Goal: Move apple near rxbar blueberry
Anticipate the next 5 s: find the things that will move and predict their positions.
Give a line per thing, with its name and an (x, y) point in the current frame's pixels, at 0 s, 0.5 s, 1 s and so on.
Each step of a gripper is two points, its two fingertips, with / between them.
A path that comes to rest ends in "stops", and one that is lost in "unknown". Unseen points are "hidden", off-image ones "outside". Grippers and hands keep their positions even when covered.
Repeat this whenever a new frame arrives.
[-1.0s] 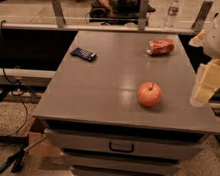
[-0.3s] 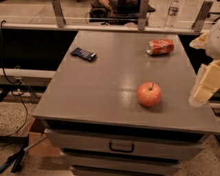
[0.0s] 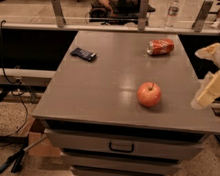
red apple: (149, 95) (149, 95) (149, 95) (149, 95) (149, 95) (149, 95) (149, 94) (147, 91) (142, 81) (128, 66) (119, 59)
white robot gripper with yellow fingers: (196, 54)/(195, 106) (188, 52)/(189, 104) (182, 52)/(184, 104) (178, 57)/(178, 108) (171, 65)/(170, 114) (163, 73)/(162, 119) (154, 79)/(152, 114) (147, 81)/(143, 104) (142, 71)/(137, 92) (129, 58)/(123, 76) (120, 52)/(113, 68)

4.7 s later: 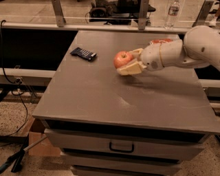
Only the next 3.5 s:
red apple: (124, 61) (116, 58) (108, 56) (103, 54) (102, 55) (101, 57) stops
white robot gripper with yellow fingers: (125, 54)/(118, 71) (117, 52)/(110, 67) (110, 50)/(103, 64) (105, 49)/(97, 62) (105, 50)/(96, 65) (108, 51)/(98, 68) (124, 46)/(110, 69) (139, 41)/(121, 68)

